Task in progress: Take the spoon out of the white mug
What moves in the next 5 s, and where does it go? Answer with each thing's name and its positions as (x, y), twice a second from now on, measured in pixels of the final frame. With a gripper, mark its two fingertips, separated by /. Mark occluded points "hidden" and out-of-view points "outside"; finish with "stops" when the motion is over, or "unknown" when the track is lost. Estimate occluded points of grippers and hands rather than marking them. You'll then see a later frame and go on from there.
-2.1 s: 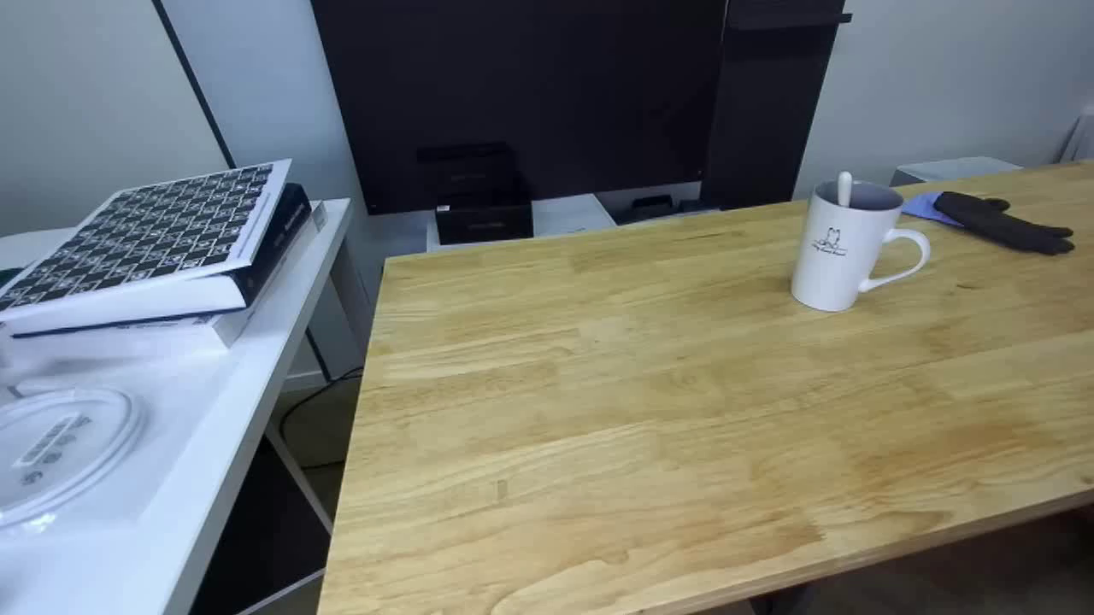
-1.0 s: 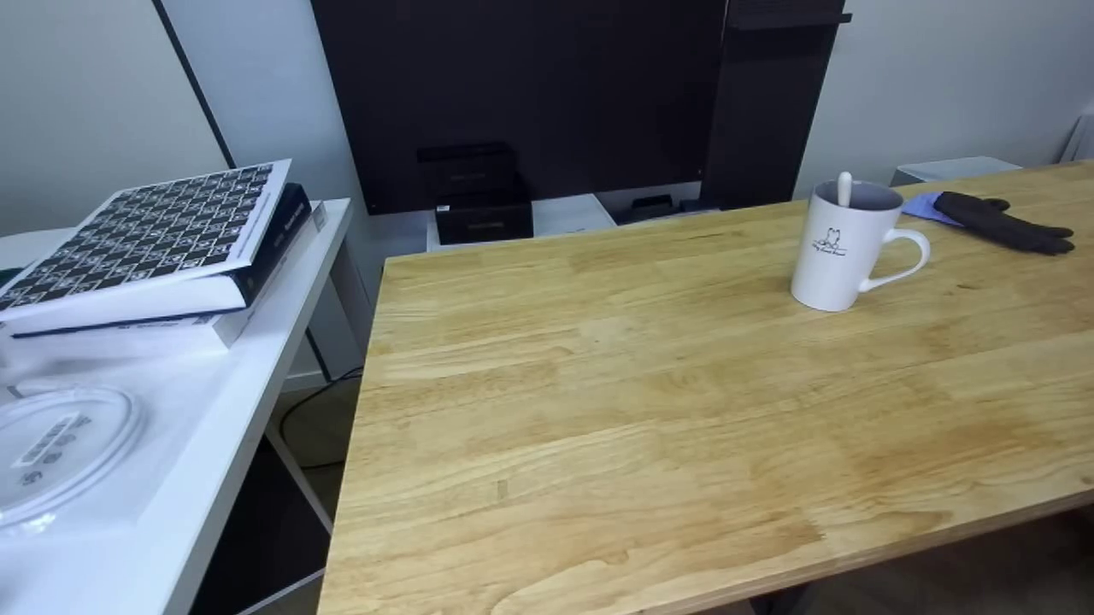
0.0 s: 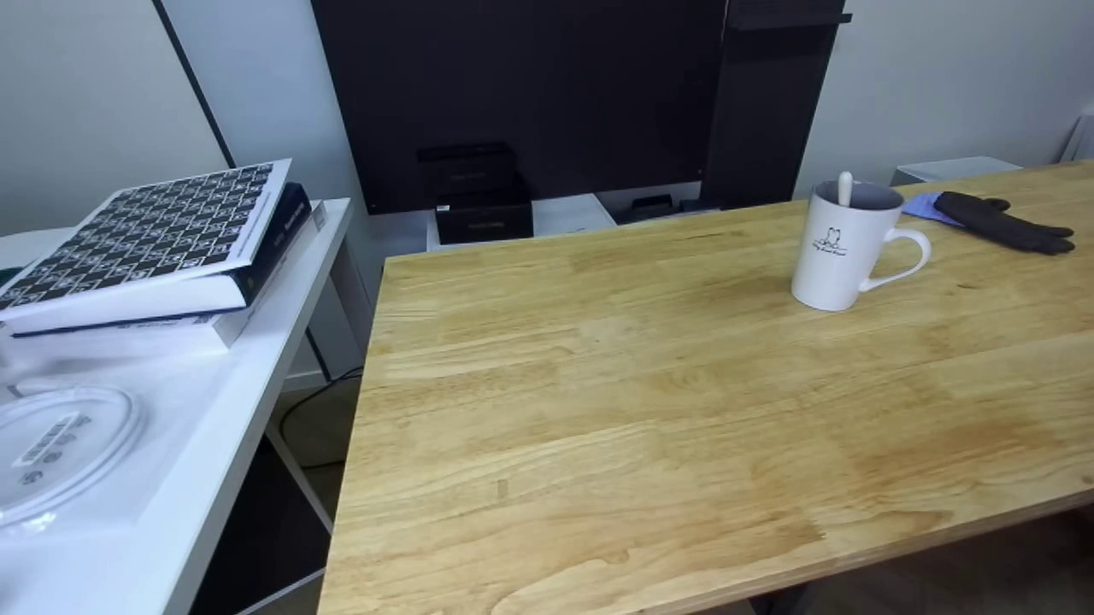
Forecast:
gripper: outside (949, 13)/(927, 67) (936, 22)/(916, 75) (942, 25)/(923, 90) (913, 56)/(891, 122) (897, 97)/(876, 161) (890, 113)/(869, 177) (874, 124)/(851, 187) (856, 138)/(834, 200) (847, 159)/(830, 207) (849, 165)/(832, 209)

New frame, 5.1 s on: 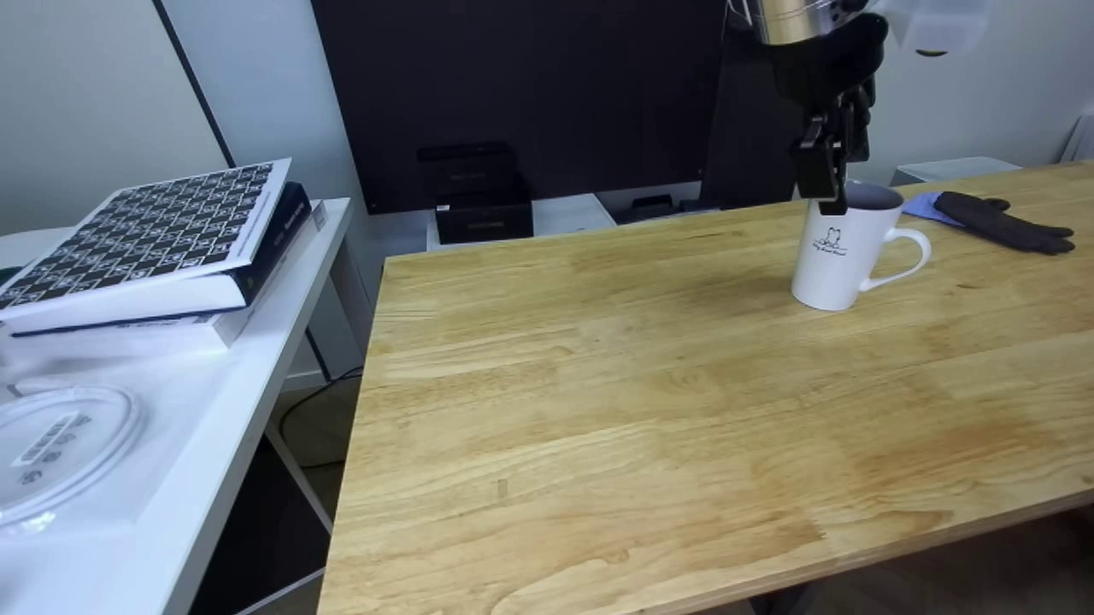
metal spoon with white handle: hidden hidden hidden (844, 203) (874, 98) (833, 28) (734, 72) (686, 163) (681, 229) (744, 238) (824, 226)
gripper: (850, 163)/(831, 210) (852, 165)/(830, 214) (846, 188)/(838, 206) (856, 165)/(851, 174) (888, 40)/(882, 50) outside outside/(750, 4) (702, 120)/(699, 125) (702, 178)/(700, 181) (760, 186)/(760, 187) (842, 137)/(844, 135)

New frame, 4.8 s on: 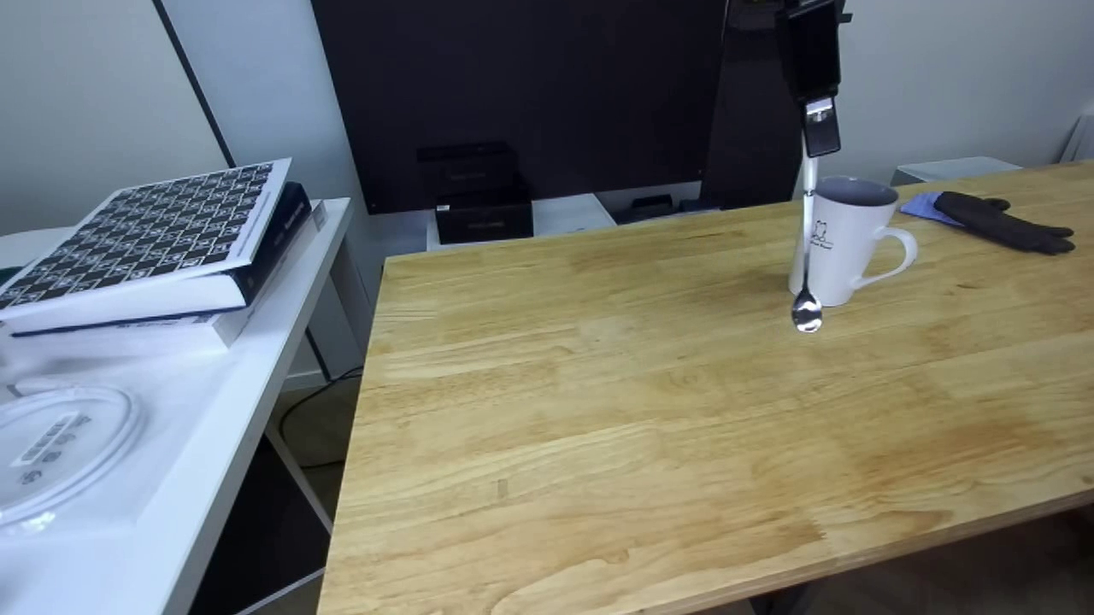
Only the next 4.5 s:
metal spoon with white handle: (809, 229) (847, 223) (825, 260) (808, 284) (803, 294) (788, 293) (773, 291) (758, 291) (744, 292) (731, 294)
gripper: (820, 156)/(822, 155) (844, 144)/(846, 144) (814, 195)/(815, 198) (797, 226)/(797, 229) (790, 235)/(789, 238) (770, 242)/(769, 247) (725, 272)/(724, 277) (696, 271)/(694, 277) (681, 262)/(674, 279) (674, 212)/(656, 246)

